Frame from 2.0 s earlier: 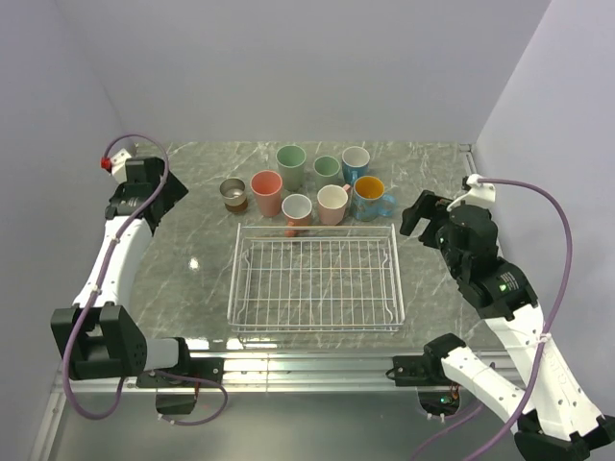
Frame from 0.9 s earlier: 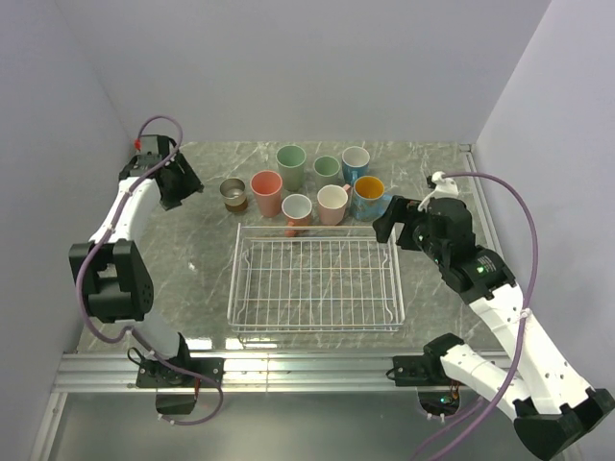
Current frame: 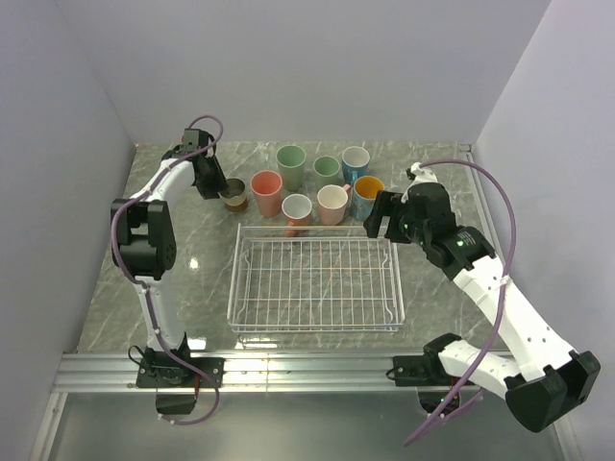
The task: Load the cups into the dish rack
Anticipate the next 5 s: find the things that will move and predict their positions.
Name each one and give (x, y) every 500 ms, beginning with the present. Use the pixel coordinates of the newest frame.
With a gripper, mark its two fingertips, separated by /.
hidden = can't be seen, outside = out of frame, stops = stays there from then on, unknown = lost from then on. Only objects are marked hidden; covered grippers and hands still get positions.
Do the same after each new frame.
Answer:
cream and brown metal cup: (234, 195) (235, 194) (228, 188) (253, 174) (287, 169) (294, 172) (296, 177) (314, 183) (349, 201) (370, 229) (374, 247)
robot's left gripper: (220, 196)/(228, 193) (223, 193)/(223, 193) (205, 182)/(205, 182) (242, 174)/(242, 174) (273, 168)/(273, 168) (281, 174)/(281, 173) (290, 180)/(290, 180) (289, 201)/(292, 189) (236, 222)/(253, 207) (226, 227)/(246, 214) (228, 223)/(247, 209)
robot's right gripper: (366, 223)/(396, 226) (366, 218)/(396, 221) (368, 209)/(398, 213) (337, 199)/(359, 200) (312, 182)/(323, 186) (304, 172)/(310, 177) (296, 173)/(302, 176) (303, 181)/(313, 184) (342, 193)/(363, 195) (367, 225)/(393, 224) (366, 244)/(391, 241)

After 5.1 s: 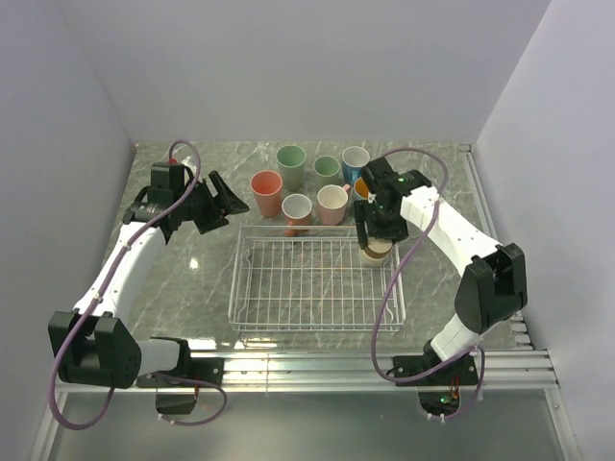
tall pink tumbler: (267, 193) (267, 193) (267, 193) (267, 193) (267, 193) (267, 193) (263, 190) (254, 175) (257, 171) (271, 178) (268, 176)
robot's left gripper: (228, 221)/(247, 208) (227, 219)/(247, 206) (229, 210)/(249, 198) (232, 191)/(253, 181) (236, 193)/(254, 186) (245, 192)/(258, 188) (251, 194)/(252, 194) (233, 179)/(234, 179) (244, 175)/(244, 175) (256, 182)/(256, 182) (254, 182)/(254, 182)
robot's right gripper: (365, 247)/(390, 244) (359, 252)/(384, 249) (356, 246)/(387, 242) (356, 226)/(389, 224) (358, 232)/(392, 232) (361, 240)/(395, 240) (361, 241)/(395, 241) (358, 236)/(392, 236) (321, 215)/(347, 218) (295, 191)/(304, 201) (292, 179)/(296, 192)

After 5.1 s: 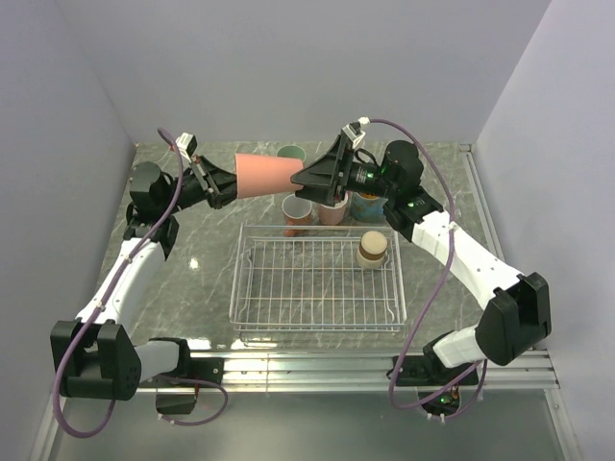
tall pink tumbler: (268, 176) (275, 178) (286, 184) (302, 191) (339, 241) (344, 242) (342, 249) stops
robot's left gripper: (255, 183)/(255, 182) (266, 186)/(265, 186) (266, 192)/(266, 188) (214, 214)/(237, 198) (192, 231)/(219, 217) (194, 232)/(220, 218) (197, 226)/(223, 211) (212, 196)/(239, 184) (254, 193)/(279, 188) (274, 210)/(290, 209) (281, 210)/(282, 210)
robot's right gripper: (291, 178)/(295, 192) (291, 173)/(293, 186) (291, 174)/(293, 184) (314, 188)/(329, 192) (334, 240)/(358, 236) (338, 236)/(362, 231) (335, 244)/(359, 239) (331, 243)/(363, 237) (342, 217)/(378, 213) (351, 235)/(387, 232) (347, 228)/(383, 226)

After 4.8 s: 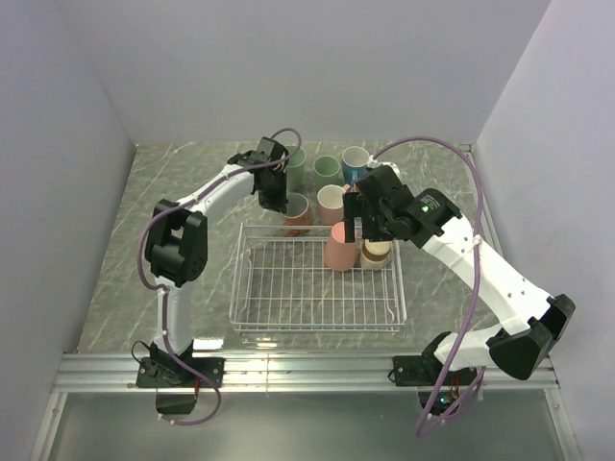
salmon mug with flower print: (296, 212) (278, 203) (263, 168) (260, 165) (256, 169) (253, 170) (248, 167) (258, 173) (265, 187) (277, 211) (288, 232)
robot's left gripper: (284, 211)/(284, 211) (269, 206)/(270, 206) (248, 159)/(248, 159) (258, 174)/(258, 173) (253, 172)/(253, 172) (252, 175)/(252, 174) (249, 173)/(249, 173) (252, 181)/(253, 179) (243, 211)/(254, 198) (205, 226)/(225, 211) (187, 226)/(210, 212)
robot's right gripper: (350, 234)/(386, 232) (344, 223)/(380, 220) (319, 201)/(351, 199) (300, 198)/(324, 195) (281, 191)/(300, 190) (257, 193)/(271, 193) (252, 187)/(254, 188) (261, 195)/(264, 195) (274, 205)/(276, 205) (295, 218)/(300, 217) (300, 243)/(304, 242)

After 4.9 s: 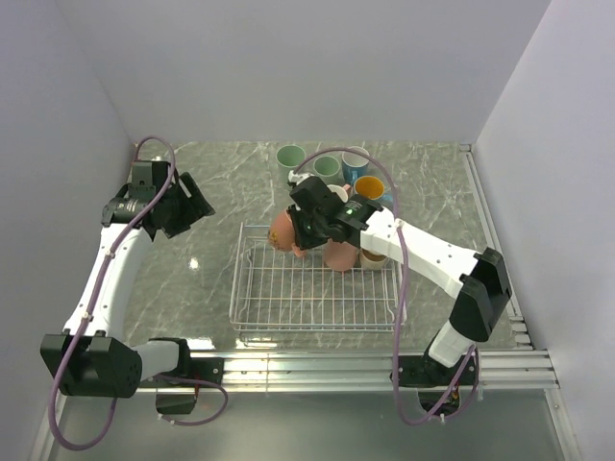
salmon mug with flower print: (287, 231) (293, 238) (300, 245) (308, 252) stops
tall green tumbler: (291, 167) (291, 167) (291, 167) (291, 167) (291, 167) (291, 167) (291, 167) (292, 168) (287, 169) (249, 163) (257, 183)
robot's left gripper: (189, 226)/(212, 211) (173, 227)/(198, 212) (170, 230)/(193, 215) (175, 231)/(197, 216) (174, 231)/(197, 217) (179, 208)/(199, 195) (246, 159)/(265, 150) (274, 163)/(292, 156) (276, 167)/(276, 167) (217, 166)/(217, 166) (230, 187)/(230, 187)
robot's right gripper: (298, 242)/(302, 241) (300, 247)/(304, 246) (310, 254)/(314, 252) (318, 260)/(322, 259) (305, 259)/(333, 248) (304, 219)/(338, 210) (338, 227)/(372, 223) (366, 249)/(401, 249) (353, 242)/(387, 239) (331, 210)/(365, 209) (294, 196)/(314, 202)

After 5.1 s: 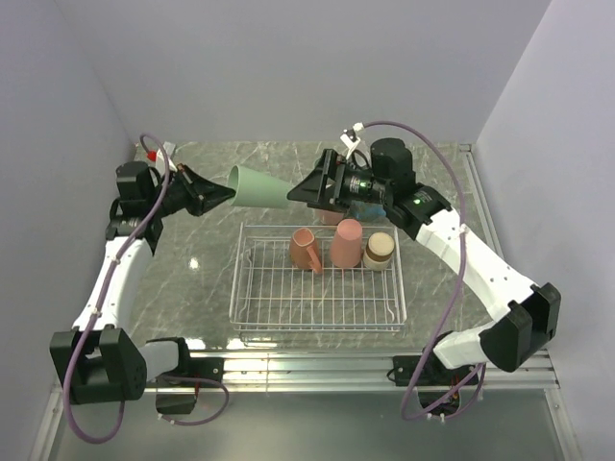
tall green tumbler: (260, 188) (260, 191) (256, 185) (255, 180) (276, 177) (277, 219) (274, 239) (273, 243) (270, 244) (261, 244) (260, 244)
robot's left gripper: (234, 191)/(234, 191) (238, 196)/(238, 196) (236, 192)/(236, 192) (240, 185)/(239, 182) (221, 222)/(230, 204) (184, 233)/(200, 215) (182, 236)/(197, 220) (180, 238)/(195, 222) (183, 240)/(197, 225) (184, 238)/(198, 223) (184, 235)/(198, 220)
robot's right gripper: (289, 195)/(307, 202) (282, 188)/(296, 199) (275, 180)/(281, 189) (277, 177)/(282, 188) (299, 175)/(307, 184) (275, 205)/(297, 202) (271, 227)/(294, 219) (269, 241)/(290, 231) (264, 242)/(285, 231) (254, 234)/(283, 219) (332, 166)/(362, 170)

